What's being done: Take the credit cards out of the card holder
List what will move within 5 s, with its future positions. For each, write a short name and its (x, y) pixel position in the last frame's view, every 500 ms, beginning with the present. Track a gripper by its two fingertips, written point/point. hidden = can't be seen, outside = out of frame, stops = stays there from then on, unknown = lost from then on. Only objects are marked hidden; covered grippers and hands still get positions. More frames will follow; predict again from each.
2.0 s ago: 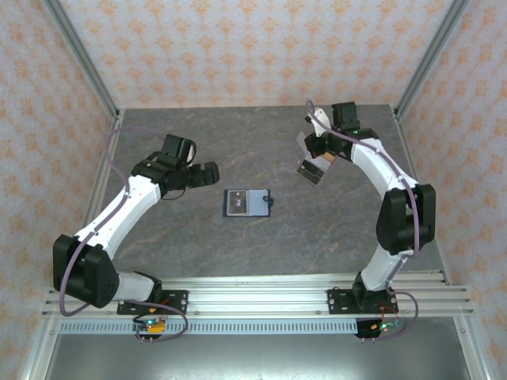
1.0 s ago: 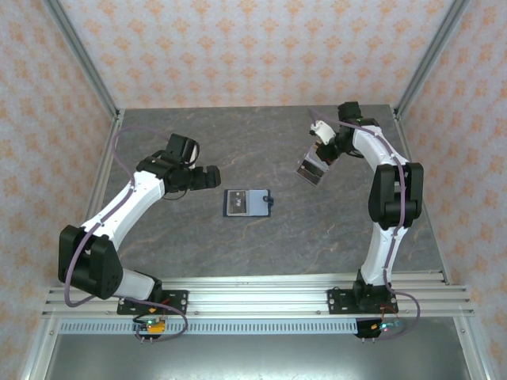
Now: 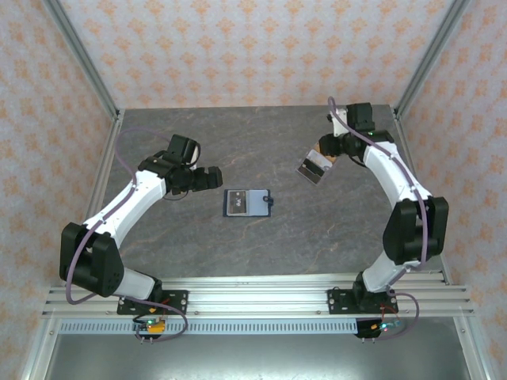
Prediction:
white card: (318, 161) (318, 161) (318, 161) (316, 163) (313, 165) (306, 169) stops
clear card stand: (318, 163) (318, 163) (318, 163) (315, 165) (313, 167) (306, 171) stops
robot's left gripper: (189, 186)/(217, 181) (191, 187)/(218, 181) (193, 187)/(219, 181) (193, 187)/(220, 181) (194, 188)/(220, 182) (198, 190)/(224, 183) (212, 197)/(235, 188) (216, 198)/(231, 192) (226, 200)/(233, 197) (230, 204)/(234, 202) (230, 204)/(233, 202)
robot's right gripper: (323, 146)/(332, 144) (326, 168)/(338, 174) (324, 172)/(333, 176) (320, 175)/(327, 179) (313, 180)/(318, 184) (307, 179)/(316, 184) (260, 194)/(269, 198) (245, 206)/(250, 208) stops

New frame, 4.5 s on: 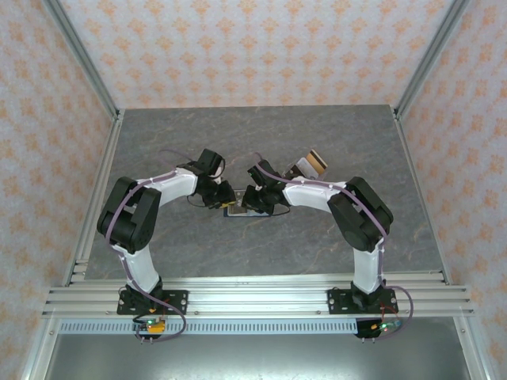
black VIP card: (239, 202) (241, 202) (243, 201) (244, 201) (244, 201) (244, 201) (245, 200) (247, 199) (251, 191) (244, 175) (244, 167)
robot's left gripper: (230, 204)/(234, 202) (230, 204)/(233, 202) (231, 203)/(233, 202) (231, 203)/(234, 202) (232, 199)/(236, 197) (235, 204)/(238, 203) (235, 204)/(238, 203) (234, 204)/(240, 201) (219, 191)/(231, 183) (234, 173)/(240, 166) (238, 165)/(240, 162)
robot's right gripper: (245, 206)/(248, 207) (245, 206)/(249, 208) (249, 206)/(252, 207) (249, 204)/(254, 206) (251, 202)/(255, 204) (250, 204)/(254, 205) (249, 202)/(252, 203) (255, 200)/(255, 201) (257, 192)/(257, 192) (252, 177)/(252, 177) (251, 169)/(251, 170)

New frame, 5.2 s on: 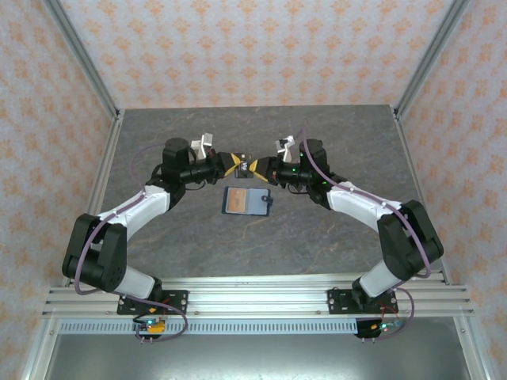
black VIP card: (244, 165) (261, 162) (281, 161) (303, 165) (300, 170) (298, 175) stops
robot's left gripper: (239, 162)/(240, 162) (238, 161)/(239, 159) (216, 183)/(233, 170) (203, 190)/(225, 179) (202, 190)/(225, 180) (203, 190)/(225, 180) (198, 192)/(221, 181) (188, 198)/(212, 186) (188, 202)/(211, 189) (196, 209)/(216, 195) (220, 207)/(229, 202)
robot's right gripper: (250, 168)/(252, 170) (247, 159)/(247, 159) (292, 157)/(292, 157) (304, 159)/(305, 159) (300, 164)/(300, 164) (298, 169)/(303, 167) (294, 164)/(309, 163) (249, 199)/(265, 200) (240, 201)/(252, 202) (245, 204)/(253, 204) (246, 204)/(253, 204)

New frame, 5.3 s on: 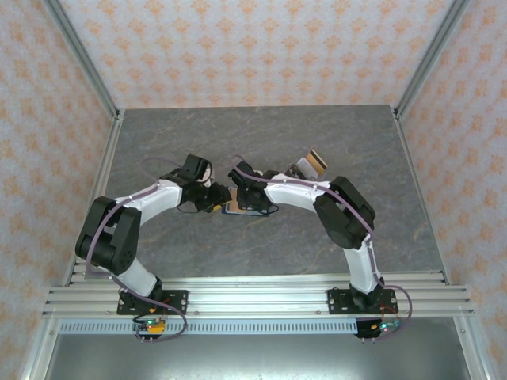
gold card with black stripe: (238, 199) (238, 199) (238, 199) (238, 199) (238, 199) (243, 198) (256, 196) (260, 203) stops
robot's left gripper: (223, 205)/(230, 201) (226, 207)/(232, 203) (225, 202)/(231, 198) (228, 204)/(234, 201) (230, 205)/(237, 202) (238, 202)/(243, 199) (259, 195)/(266, 192) (248, 201)/(255, 198) stops
robot's right gripper: (245, 204)/(252, 204) (245, 204)/(251, 204) (245, 204)/(251, 204) (245, 204)/(251, 204) (245, 204)/(251, 204) (248, 204)/(255, 206) (269, 193)/(279, 197) (269, 197)/(275, 198) (264, 206)/(267, 207) stops

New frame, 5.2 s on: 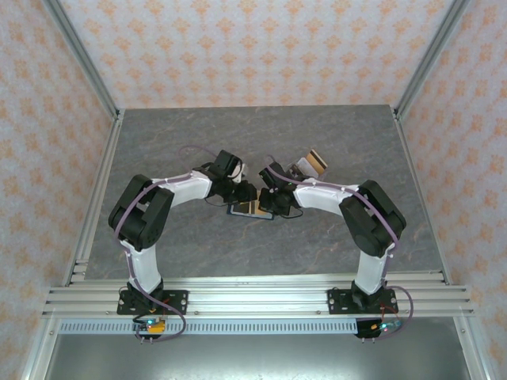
gold card with black stripe: (257, 202) (257, 202) (257, 202) (257, 202) (256, 202) (255, 200) (245, 191) (241, 181) (248, 170) (253, 167) (293, 147)
robot's left gripper: (250, 200)/(256, 198) (245, 199)/(250, 197) (246, 198)/(251, 196) (249, 199)/(253, 197) (249, 199)/(251, 198) (247, 198)/(247, 198) (236, 192)/(236, 192) (235, 171)/(235, 171) (242, 161)/(242, 161) (238, 169)/(242, 165) (193, 178)/(217, 169)
robot's right gripper: (264, 208)/(266, 209) (263, 208)/(266, 208) (263, 208)/(265, 209) (263, 208)/(265, 209) (263, 208)/(265, 209) (262, 208)/(264, 208) (266, 206)/(269, 207) (258, 176)/(271, 183) (250, 161)/(254, 167) (255, 162)/(255, 162) (296, 145)/(296, 145)

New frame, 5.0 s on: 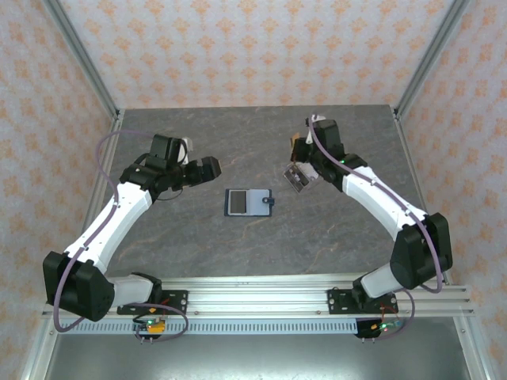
gold card with black stripe: (296, 146) (315, 160) stops
robot's left gripper: (192, 178)/(217, 170) (185, 183)/(211, 176) (188, 186)/(213, 177) (189, 188)/(214, 179) (189, 188)/(214, 179) (188, 189)/(212, 179) (191, 190)/(215, 180) (212, 199)/(229, 191) (226, 196)/(233, 193) (230, 199)/(233, 197) (231, 200)/(232, 199)
robot's right gripper: (297, 144)/(297, 144) (318, 146)/(318, 146) (315, 155)/(315, 155) (312, 155)/(317, 152) (308, 148)/(321, 148) (261, 193)/(274, 196) (242, 198)/(249, 199) (243, 199)/(247, 200) stops

